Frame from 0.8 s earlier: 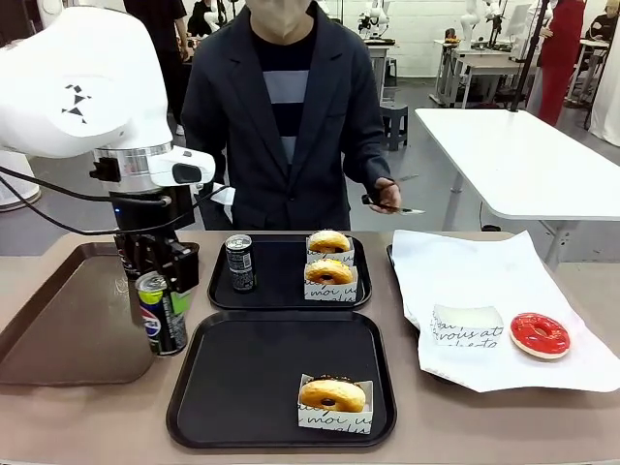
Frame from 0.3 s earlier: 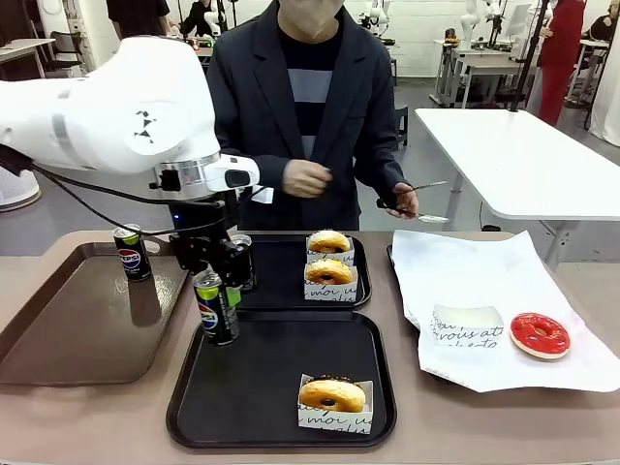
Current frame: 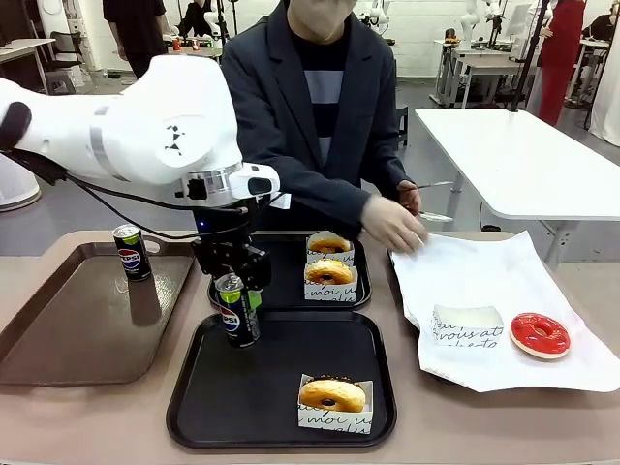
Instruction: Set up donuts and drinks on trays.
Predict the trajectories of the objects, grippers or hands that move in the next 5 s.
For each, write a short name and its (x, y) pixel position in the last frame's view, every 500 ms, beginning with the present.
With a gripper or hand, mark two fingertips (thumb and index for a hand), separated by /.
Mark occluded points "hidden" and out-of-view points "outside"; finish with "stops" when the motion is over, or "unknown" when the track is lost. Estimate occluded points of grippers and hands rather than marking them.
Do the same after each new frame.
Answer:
Pepsi can: (237, 311) (252, 314) (252, 324) (157, 321) (100, 322) (101, 326) (121, 325) (191, 317) (226, 309) (187, 325) (172, 325)
white printed paper box: (467, 326) (467, 328) (396, 219) (326, 195) (282, 183) (285, 186) (292, 185) (290, 181) (317, 210) (337, 340) (336, 340)
red glazed donut: (540, 335) (540, 335) (540, 335) (540, 335) (540, 336) (480, 273) (352, 172) (290, 164) (316, 193) (340, 330) (339, 331)
metal tongs with black handle: (418, 201) (418, 198) (436, 201) (476, 247) (505, 279) (469, 246) (382, 174) (341, 162) (382, 143) (415, 152) (401, 156)
hand on the left: (423, 228)/(427, 241) (448, 305)/(456, 325) (380, 202)/(373, 218) (311, 177)/(307, 196) (269, 163)/(265, 183) (271, 166)/(267, 185) (275, 166)/(274, 183) (270, 164)/(272, 176) (294, 197)/(293, 214) (318, 320)/(311, 337) (295, 238)/(289, 248)
hand on the right: (417, 190)/(416, 212) (418, 185)/(416, 208) (433, 188)/(433, 213) (475, 233)/(466, 249) (504, 267)/(488, 276) (473, 239)/(461, 250) (395, 168)/(388, 185) (356, 151)/(347, 171) (388, 156)/(385, 169) (414, 158)/(408, 172) (399, 164)/(391, 178)
robot's left gripper: (254, 306)/(230, 298) (268, 310)/(244, 302) (270, 320)/(247, 309) (145, 325)/(124, 306) (121, 321)/(99, 303) (122, 324)/(100, 305) (124, 324)/(103, 305) (208, 317)/(185, 301) (244, 308)/(221, 295) (216, 324)/(195, 309) (137, 333)/(119, 310)

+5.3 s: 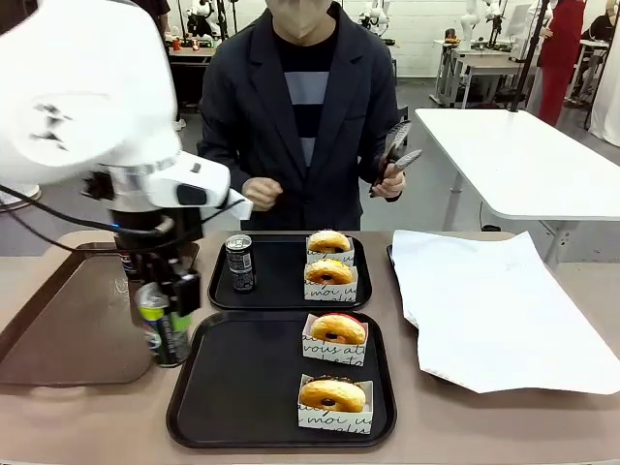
Pepsi can: (164, 325) (192, 327) (219, 330) (231, 331) stops
metal tongs with black handle: (392, 159) (372, 156) (352, 152) (349, 156) (359, 165) (367, 172) stops
hand on the left: (281, 189)/(276, 195) (263, 193)/(258, 200) (245, 197)/(241, 205) outside outside outside outside outside outside outside outside
hand on the right: (389, 168)/(381, 182) (370, 166)/(362, 179) (351, 164)/(344, 176) (348, 166)/(341, 180) (356, 172)/(348, 187) (363, 178)/(355, 193) stops
robot's left gripper: (183, 326)/(163, 306) (241, 319)/(219, 303) (247, 327)/(225, 312) (254, 333)/(220, 309) (251, 316)/(215, 292) (226, 303)/(186, 282) (223, 307)/(184, 286) (214, 300)/(174, 282) (104, 292)/(56, 290) (101, 282)/(56, 288) (20, 240)/(15, 283)

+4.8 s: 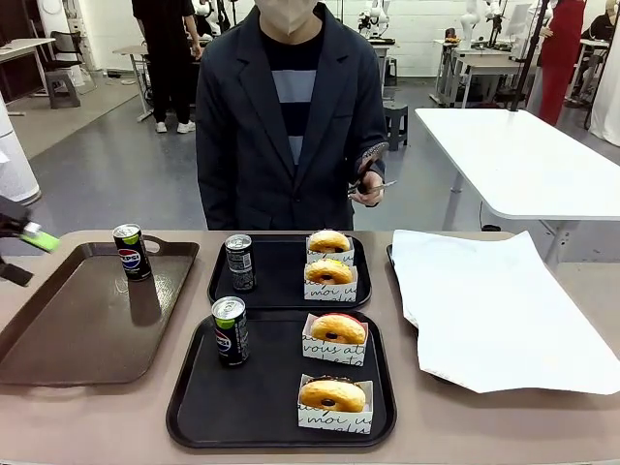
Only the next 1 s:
robot's left gripper: (56, 251)/(33, 282) outside outside

